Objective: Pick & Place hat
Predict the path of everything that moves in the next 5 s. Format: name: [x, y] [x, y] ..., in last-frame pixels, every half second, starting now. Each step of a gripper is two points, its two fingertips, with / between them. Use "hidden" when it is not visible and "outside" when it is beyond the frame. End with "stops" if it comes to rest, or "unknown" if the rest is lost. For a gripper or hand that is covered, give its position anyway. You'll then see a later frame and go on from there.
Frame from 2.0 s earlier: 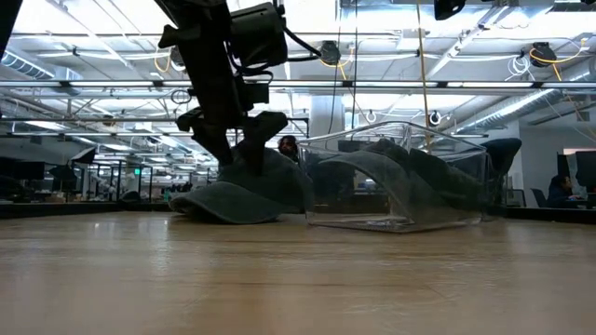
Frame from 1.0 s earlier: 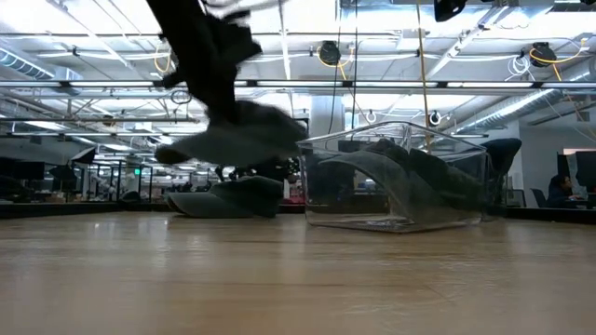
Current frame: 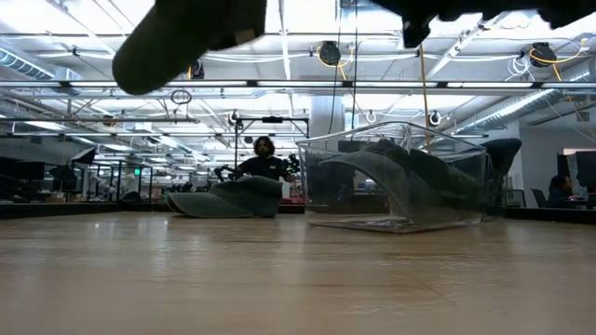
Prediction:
green cap with tan label: [193, 27] [208, 38] [223, 49] [238, 60] [251, 53] [328, 33] [392, 40] [414, 67] [412, 94] [414, 109] [399, 120]
clear plastic bin: [393, 178] [393, 178] [393, 178] [393, 178] [393, 178] [393, 178] [393, 178] [393, 178] [393, 178] [390, 178] [376, 180]
olive green baseball cap: [399, 181] [399, 181] [399, 181] [399, 181] [399, 181] [399, 181] [399, 181] [399, 181] [399, 184] [396, 185] [383, 186]
robot's left gripper: outside [225, 19]/[225, 20] [228, 22]/[228, 23] [239, 35]/[239, 35] [240, 36]/[239, 37] [245, 26]/[245, 30] [250, 17]/[250, 21] [237, 11]/[236, 12] [241, 21]/[241, 21] stops
robot's right gripper: outside outside/[300, 13] outside/[285, 16] outside/[272, 20] outside outside outside [386, 9]/[386, 9] [382, 42]/[382, 42] [398, 93]/[398, 93] [394, 138]/[394, 138]

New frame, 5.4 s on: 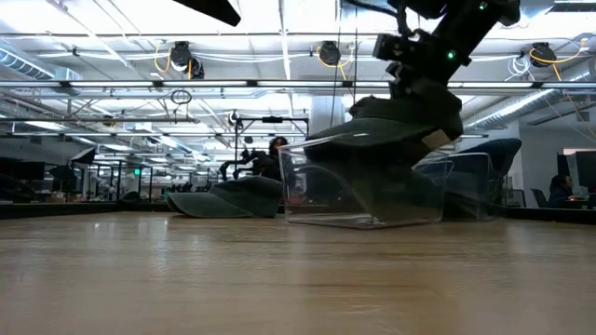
green cap with tan label: [387, 128] [384, 119] [386, 118] [399, 136] [399, 136] [399, 136] [390, 127] [378, 112] [374, 115] [367, 130] [369, 144]
robot's left gripper: [241, 22]/[240, 22] [240, 23]/[239, 23] [241, 29]/[241, 29] stops
robot's right gripper: [382, 133]/[382, 132] [363, 95]/[364, 91] [370, 36]/[374, 40] [426, 59]/[421, 66] [451, 88]/[451, 90] [433, 123]/[442, 138] [413, 106]/[416, 126] [397, 75]/[397, 76] [374, 73]/[374, 73] [372, 114]/[371, 114] [386, 163]/[386, 163]

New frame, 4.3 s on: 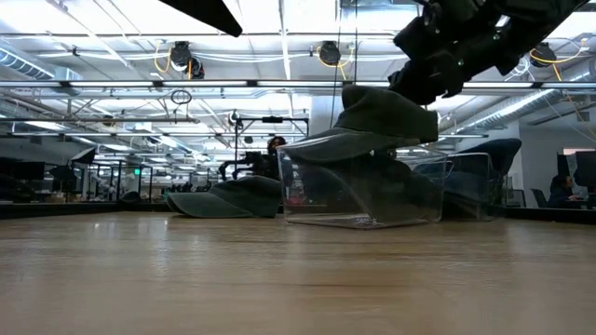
green cap with tan label: [366, 124] [368, 138] [370, 144] [371, 140] [371, 140] [368, 147] [367, 149] [367, 148] [367, 152] [364, 163] [356, 163]
robot's right gripper: [368, 106]/[367, 106] [389, 152]/[389, 152] [385, 161]/[385, 161] [395, 129]/[397, 129] [395, 100]/[394, 101] [394, 152]/[394, 152] [393, 167]/[393, 167] [379, 91]/[379, 91] [363, 147]/[363, 147] [380, 190]/[380, 190] [408, 221]/[408, 221]

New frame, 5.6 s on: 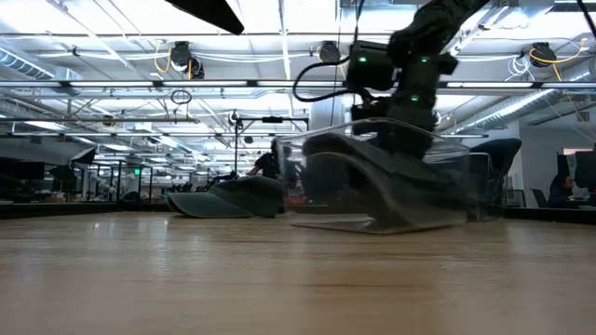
clear plastic bin: [373, 177] [383, 178] stops
robot's left gripper: [244, 31]/[243, 30] [244, 31]/[243, 30] [244, 31]/[243, 30] [244, 31]/[243, 30] [244, 32]/[245, 29] [248, 38]/[250, 35] [264, 36]/[267, 34] [217, 117]/[232, 119] [211, 146]/[229, 146] [223, 178]/[236, 185] [219, 186]/[230, 195]
robot's right gripper: [423, 213]/[423, 213] [403, 172]/[403, 172] [404, 170]/[404, 170] [401, 141]/[401, 141] [394, 69]/[394, 69] [412, 23]/[412, 23] outside outside outside outside outside

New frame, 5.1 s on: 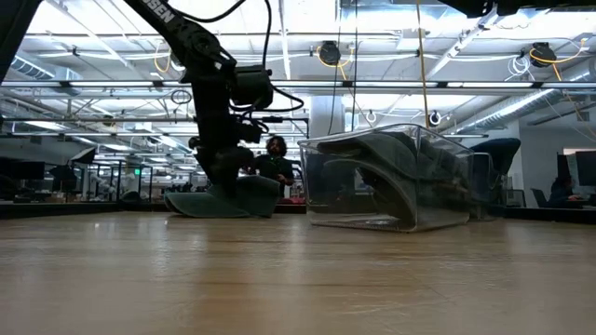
dark green baseball cap: [223, 198] [223, 198] [223, 198] [223, 198] [219, 186] [233, 134] [279, 48] [281, 30] [283, 15] [288, 13] [293, 9]
robot's left gripper: [219, 187]/[230, 195] [221, 188]/[228, 194] [223, 189]/[226, 192] [225, 191]/[225, 191] [223, 190]/[223, 190] [238, 114]/[238, 114] [278, 29]/[278, 29] outside outside outside outside
robot's right gripper: outside outside outside outside outside outside outside/[406, 1] outside/[387, 3] outside/[353, 18] outside/[343, 25] outside/[345, 14]

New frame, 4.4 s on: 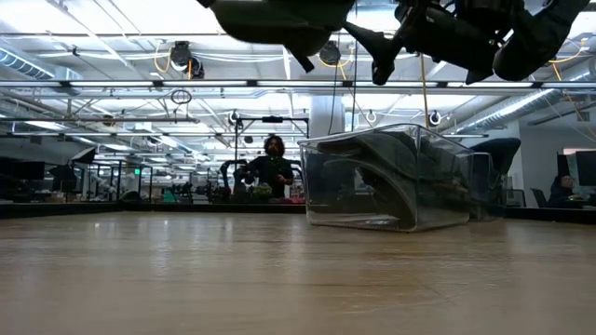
dark green baseball cap: [287, 14] [291, 7] [303, 14] [306, 22] [319, 45] [360, 57] [402, 69] [411, 100] [401, 128] [396, 130] [395, 119]
robot's left gripper: outside outside [295, 4]/[295, 4] [299, 12]/[299, 12] [297, 16]/[297, 17] [281, 12]/[282, 12] [279, 37]/[279, 38] stops
robot's right gripper: outside/[344, 23] outside/[344, 19] outside/[345, 11] outside/[345, 13] outside outside [410, 6]/[409, 7] [406, 60]/[406, 60] [422, 139]/[421, 139] [415, 153]/[411, 152] [413, 100]/[403, 104]

